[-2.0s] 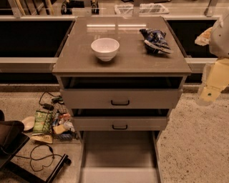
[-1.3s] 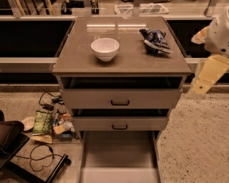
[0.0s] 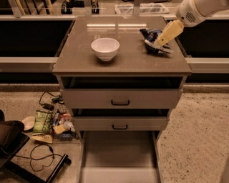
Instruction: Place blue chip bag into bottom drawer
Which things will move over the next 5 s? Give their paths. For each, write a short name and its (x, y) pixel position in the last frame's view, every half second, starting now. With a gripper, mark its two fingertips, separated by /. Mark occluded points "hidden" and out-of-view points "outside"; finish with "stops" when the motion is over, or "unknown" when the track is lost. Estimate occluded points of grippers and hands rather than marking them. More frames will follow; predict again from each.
blue chip bag: (156, 41) (156, 41) (156, 41) (155, 41) (155, 41) (151, 41) (148, 41) stops
robot gripper: (156, 46)/(155, 42) (155, 44)/(154, 40) (150, 44)/(151, 39) (146, 45)/(147, 39) (141, 48)/(143, 41) (143, 46)/(144, 41) stops

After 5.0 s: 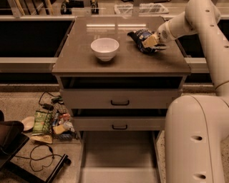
blue chip bag: (147, 41) (147, 39) (157, 28) (176, 18) (206, 16) (218, 51) (216, 92) (210, 103) (203, 114) (186, 128) (163, 145)
robot gripper: (143, 45)/(143, 42) (144, 42)/(145, 39) (153, 31)/(153, 28) (171, 21)/(171, 18) (200, 16)/(199, 14) (216, 54)/(215, 51) (216, 96)/(214, 93) (209, 106)/(208, 103) (203, 116)/(201, 113) (185, 130)/(185, 127) (161, 146)/(161, 143)

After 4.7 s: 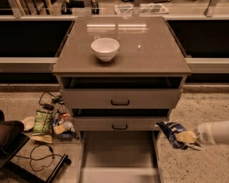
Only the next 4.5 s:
blue chip bag: (177, 135) (156, 150) (143, 155) (136, 157) (128, 159) (128, 162) (128, 166) (128, 171) stops
robot gripper: (176, 137)/(176, 134) (153, 150)/(154, 147) (141, 155)/(141, 152) (133, 156)/(133, 153) (125, 157)/(126, 154) (123, 157)/(124, 154) (121, 158)/(122, 153) (116, 156)/(119, 152) (123, 157)/(125, 153) (134, 157)/(135, 153)

